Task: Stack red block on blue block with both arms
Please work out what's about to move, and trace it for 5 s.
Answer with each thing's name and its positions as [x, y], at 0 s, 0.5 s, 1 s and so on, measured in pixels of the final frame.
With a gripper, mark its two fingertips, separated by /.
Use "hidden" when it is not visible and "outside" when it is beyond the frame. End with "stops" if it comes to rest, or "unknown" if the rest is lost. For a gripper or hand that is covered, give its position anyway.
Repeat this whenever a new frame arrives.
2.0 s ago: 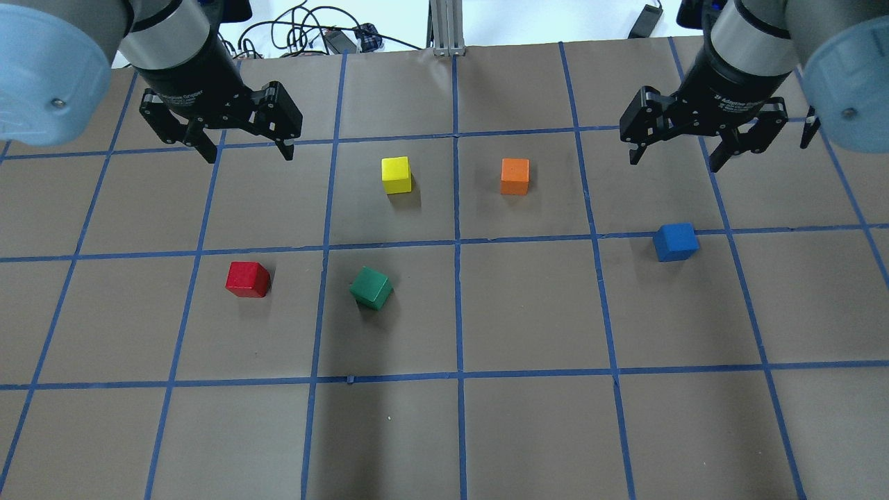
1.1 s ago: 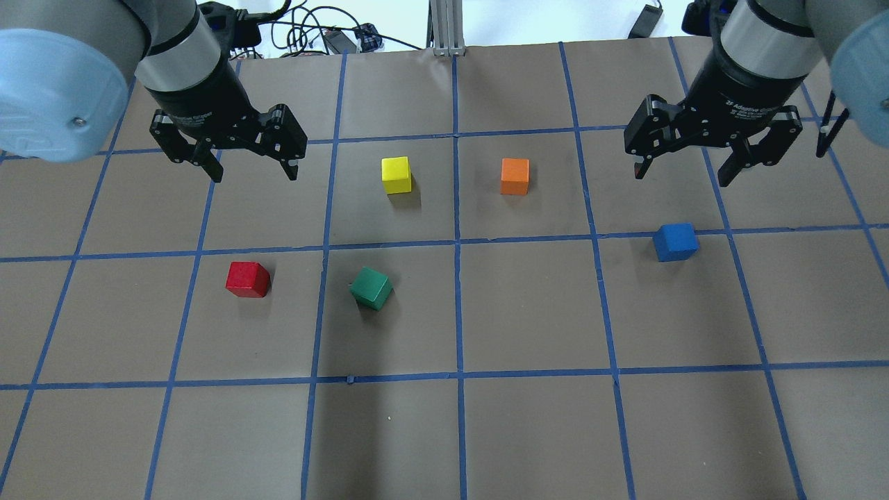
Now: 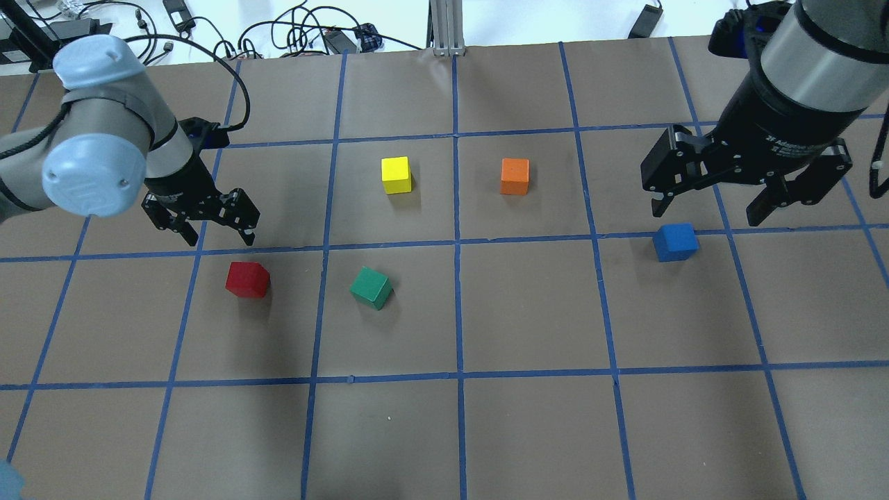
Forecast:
red block: [247, 279] [247, 279] [246, 280] [257, 262] [318, 226] [407, 216] [452, 225] stops
robot's left gripper: [196, 242]/[249, 241] [208, 270]/[256, 274] [223, 280]/[264, 284] [241, 264]/[267, 268] [306, 228]/[335, 229] [399, 217]/[429, 215] [438, 228]/[466, 225] [442, 231]/[471, 228] [425, 202]/[476, 198] [310, 161]/[370, 168] [236, 153]/[302, 161]
robot's right gripper: [657, 210]/[745, 219] [653, 226]/[741, 233] [650, 230]/[737, 237] [650, 231]/[738, 238] [650, 231]/[737, 237] [650, 231]/[737, 238] [651, 232]/[738, 238] [651, 232]/[738, 239] [650, 232]/[736, 238] [633, 213]/[714, 219] [577, 185]/[647, 188]

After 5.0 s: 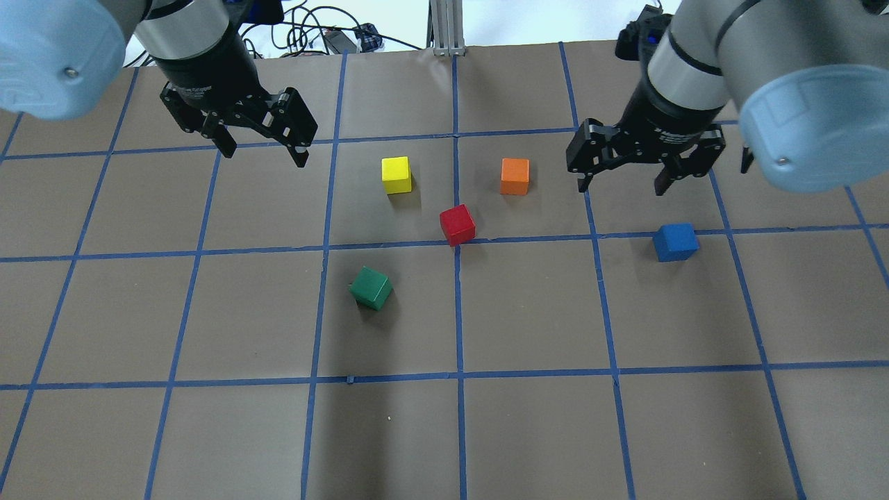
red block: [457, 225] [457, 225] [457, 225] [457, 225] [457, 225] [457, 225] [454, 226] [453, 222] [487, 215] [577, 207] [637, 216]
robot's left gripper: [237, 153]/[303, 161] [233, 154]/[300, 156] [217, 167]/[285, 161] [216, 173]/[284, 167] stops
robot's right gripper: [585, 187]/[655, 191] [503, 178]/[564, 174] [465, 195]/[521, 187] [447, 209]/[498, 200] [440, 220]/[488, 213] [437, 221]/[484, 214] [437, 223]/[476, 216] [435, 219]/[462, 216] [468, 212]/[498, 208] [558, 201]/[591, 200] [618, 213]/[652, 212]

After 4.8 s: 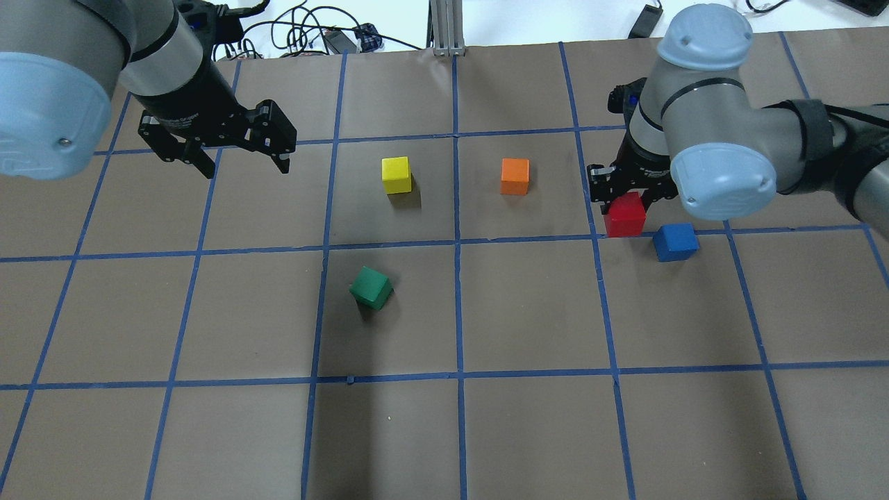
red block: [625, 215] [658, 217] [683, 215] [688, 218] [690, 222] [695, 225] [699, 227] [693, 229] [690, 230] stops
robot's right gripper: [603, 210]/[637, 210] [640, 213]/[673, 212] [665, 210]/[698, 209] [671, 211]/[702, 212] [669, 218]/[700, 217] [670, 218]/[701, 217] [681, 221]/[712, 220] [674, 221]/[704, 221] stops

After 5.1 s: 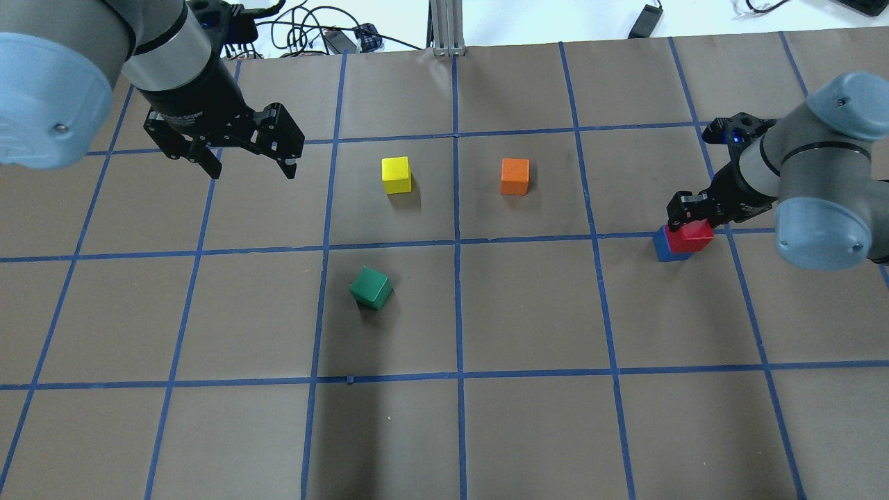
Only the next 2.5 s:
robot's right gripper: [671, 227]/[701, 228] [666, 230]/[707, 230] [668, 219]/[719, 219] [680, 197]/[734, 200] [669, 174]/[734, 177] [617, 162]/[688, 169]

